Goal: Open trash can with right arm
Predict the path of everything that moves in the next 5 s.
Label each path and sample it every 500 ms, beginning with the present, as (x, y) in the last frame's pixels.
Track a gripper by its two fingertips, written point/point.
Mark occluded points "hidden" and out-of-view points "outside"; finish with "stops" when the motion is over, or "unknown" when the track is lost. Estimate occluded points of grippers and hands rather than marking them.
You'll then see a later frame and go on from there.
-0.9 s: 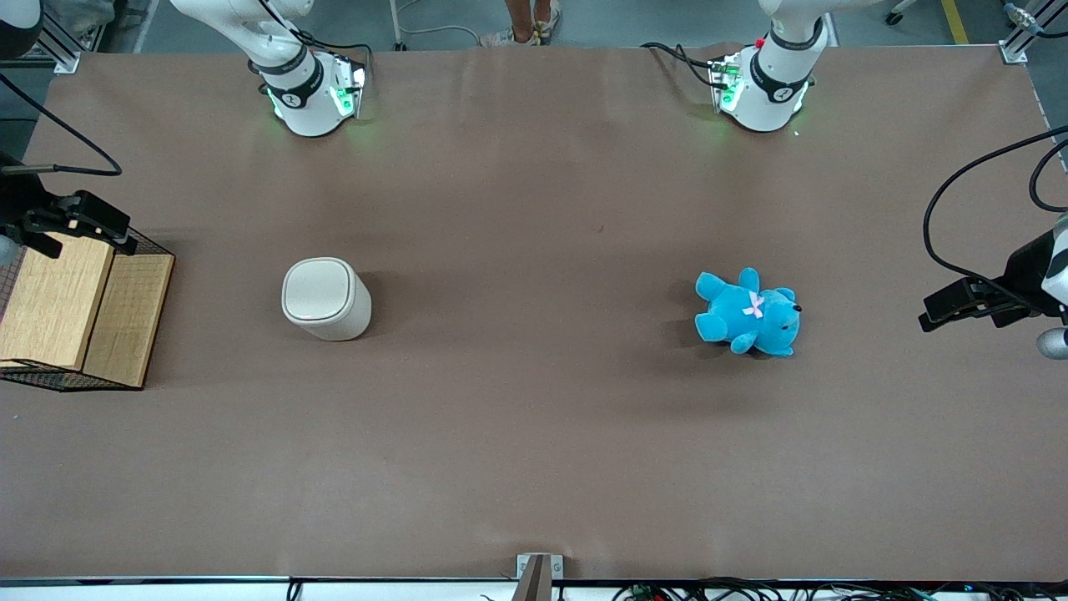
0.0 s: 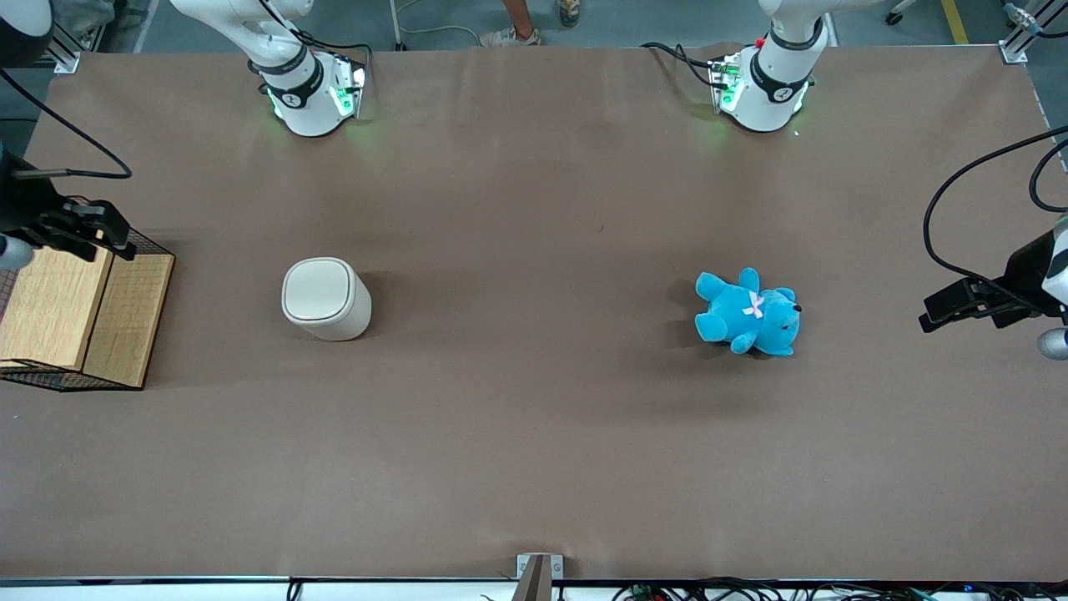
left gripper: (130, 257)/(132, 250) (217, 262)/(218, 254) (280, 266)/(282, 259) (311, 281)/(312, 275) (299, 286)/(300, 279) (247, 281)/(248, 274) (195, 275)/(196, 269) (146, 252)/(148, 245) (127, 247)/(129, 241) (139, 252)/(141, 245) (149, 247)/(150, 240)

